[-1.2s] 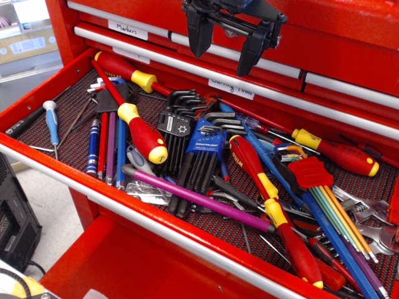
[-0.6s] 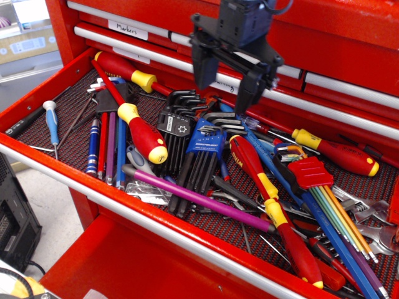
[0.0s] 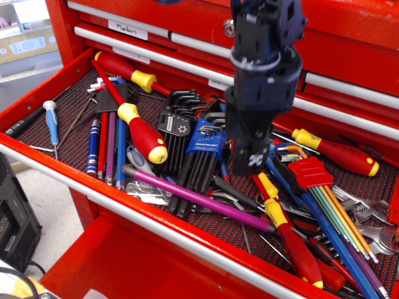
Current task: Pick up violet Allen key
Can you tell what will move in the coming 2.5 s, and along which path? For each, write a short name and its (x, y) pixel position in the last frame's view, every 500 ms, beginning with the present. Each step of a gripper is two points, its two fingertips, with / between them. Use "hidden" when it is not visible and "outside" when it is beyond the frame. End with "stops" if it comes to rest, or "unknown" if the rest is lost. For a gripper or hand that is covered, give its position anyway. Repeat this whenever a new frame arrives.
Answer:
violet Allen key: (199, 199) (199, 199) (199, 199) (205, 179) (210, 159) (216, 139)
red and yellow screwdriver: (291, 240) (291, 240) (291, 240) (300, 237) (309, 235) (318, 232)
black robot gripper: (242, 151)/(246, 175) (234, 194)/(226, 219) (233, 207)/(224, 232) (234, 188)/(226, 210) (236, 168)/(229, 187) (237, 149)/(231, 164)

